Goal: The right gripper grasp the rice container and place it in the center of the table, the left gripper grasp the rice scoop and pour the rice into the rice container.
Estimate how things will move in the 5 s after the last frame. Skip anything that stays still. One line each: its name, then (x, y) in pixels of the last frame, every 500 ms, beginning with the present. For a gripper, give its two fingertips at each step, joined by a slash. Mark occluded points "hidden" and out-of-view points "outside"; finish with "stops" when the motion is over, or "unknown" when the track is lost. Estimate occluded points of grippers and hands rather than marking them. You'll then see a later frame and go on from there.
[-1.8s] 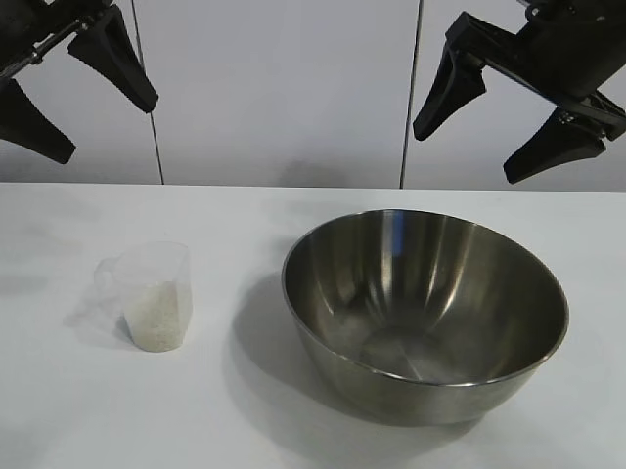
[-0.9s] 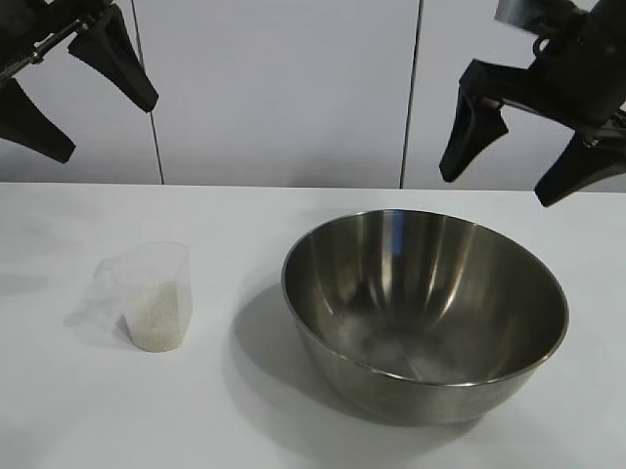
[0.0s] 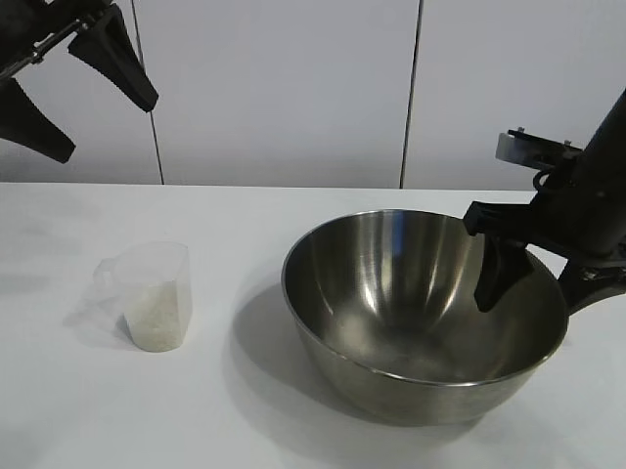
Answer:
stainless steel bowl: (424, 315) (416, 312) (396, 291) (348, 284) (321, 295) (314, 303) stops
right gripper: (483, 311)/(561, 315) (494, 320)/(532, 321) (481, 308)/(501, 311) (436, 296)/(456, 300) (406, 299)/(432, 302) (391, 283)/(437, 290) (386, 204)/(478, 224) outside outside outside outside

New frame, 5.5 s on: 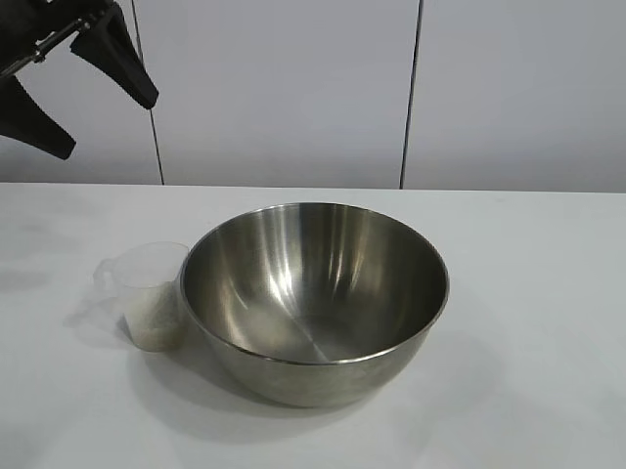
clear plastic rice scoop: (152, 295) (152, 295) (152, 295) (152, 295) (152, 295) (152, 295) (152, 295) (155, 294) (144, 291) (140, 247) (144, 184)
left gripper: (154, 106)/(69, 156) (111, 100)/(35, 118) (67, 95)/(0, 80) (55, 145)/(0, 140) (62, 227)/(0, 217) (92, 307)/(10, 284) (109, 299)/(35, 277) (116, 281)/(55, 259) (113, 270)/(85, 258) (116, 218)/(102, 211) (124, 146)/(110, 137)

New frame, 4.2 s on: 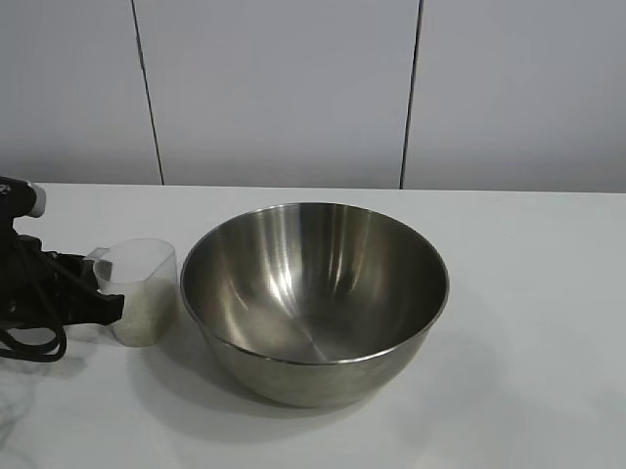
clear plastic rice scoop: (138, 290) (142, 227) (145, 163) (210, 179) (303, 234) (330, 209) (337, 197) (329, 193) (347, 189) (343, 164) (235, 117)
left gripper: (111, 268)/(97, 261) (118, 195)/(105, 187) (126, 123)/(112, 114) (207, 128)/(195, 120) (324, 174)/(315, 169) (380, 165)/(371, 160) (403, 162)/(394, 157) (396, 167)/(387, 164) (409, 153)/(399, 150) (382, 112)/(371, 109) (241, 77)/(228, 74)

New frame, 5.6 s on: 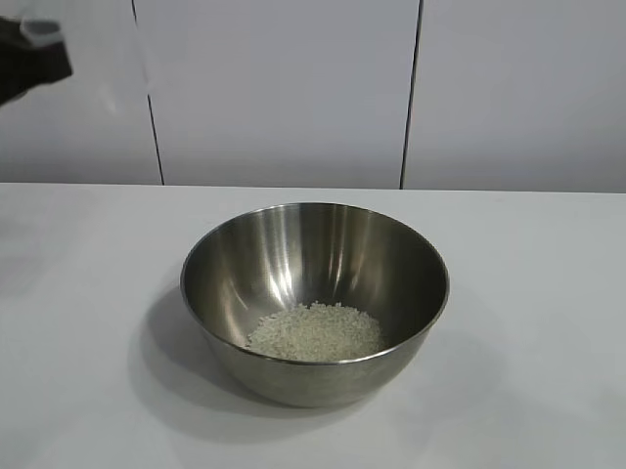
clear plastic rice scoop: (96, 58) (113, 233) (136, 267) (138, 277) (140, 285) (145, 286) (149, 288) stops
left gripper: (61, 33)/(45, 28) (82, 216)/(68, 212) (111, 245)/(97, 240) (117, 256)/(100, 249) (118, 263)/(94, 254) (108, 260)/(62, 246) (98, 257)/(30, 237) (66, 168)/(10, 151) (34, 70)/(0, 59) outside outside

